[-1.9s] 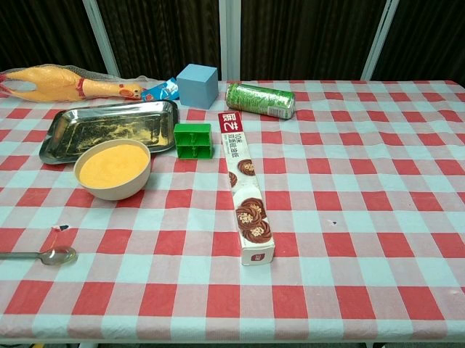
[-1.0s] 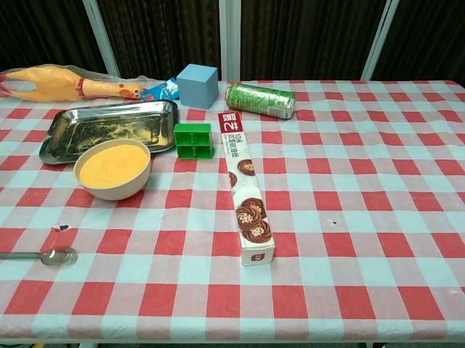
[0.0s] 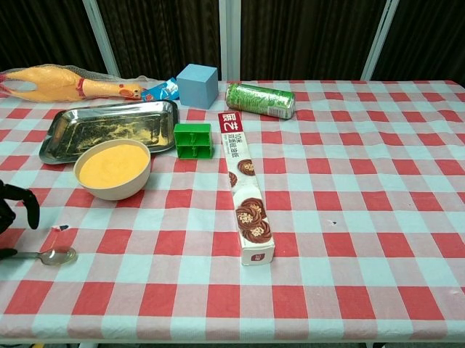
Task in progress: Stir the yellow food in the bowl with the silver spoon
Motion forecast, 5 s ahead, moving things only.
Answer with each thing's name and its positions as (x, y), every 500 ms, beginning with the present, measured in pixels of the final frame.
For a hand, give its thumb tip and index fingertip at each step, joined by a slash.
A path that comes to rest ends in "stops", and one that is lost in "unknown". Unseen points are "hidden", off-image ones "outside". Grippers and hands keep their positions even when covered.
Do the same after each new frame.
silver spoon: (38, 256) (38, 256) (38, 256) (38, 256) (33, 254) (54, 183) (73, 147) (84, 159) stops
five-fingered robot hand: (16, 252)/(34, 227) (18, 261)/(28, 241) (21, 260)/(30, 245) (16, 262)/(23, 249) (14, 254)/(20, 246) (36, 183)/(41, 174) (55, 146)/(60, 138) (65, 158)/(81, 143) (65, 157)/(81, 140) (66, 161)/(76, 152) (65, 161)/(72, 153)

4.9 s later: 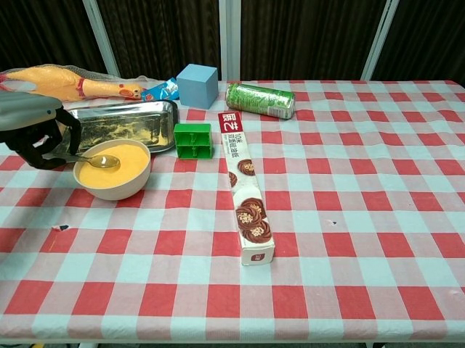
silver spoon: (84, 159) (84, 159) (80, 151) (83, 141) (94, 139) (101, 149) (100, 153) (92, 140) (95, 145) (97, 153) (91, 149)
five-fingered robot hand: (65, 161)/(73, 153) (64, 162)/(71, 154) (61, 149)/(68, 142) (64, 134)/(71, 128) (75, 130)/(84, 124) (84, 143)/(93, 137) (86, 148)/(93, 142) (73, 129)/(80, 123) (75, 135)/(84, 128) (82, 149)/(89, 143) (74, 142)/(81, 137)

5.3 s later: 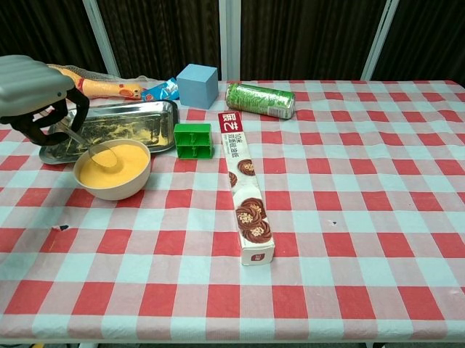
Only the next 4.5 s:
silver spoon: (86, 144) (88, 142) (91, 134) (90, 133) (87, 134) (95, 129) (100, 107) (101, 108) (103, 132) (103, 136)
five-fingered robot hand: (68, 136)/(74, 130) (69, 127)/(77, 122) (73, 123)/(83, 116) (75, 124)/(86, 117) (74, 126)/(85, 119) (76, 117)/(86, 111) (80, 100)/(85, 93) (75, 91)/(80, 79) (65, 89)/(74, 69) outside

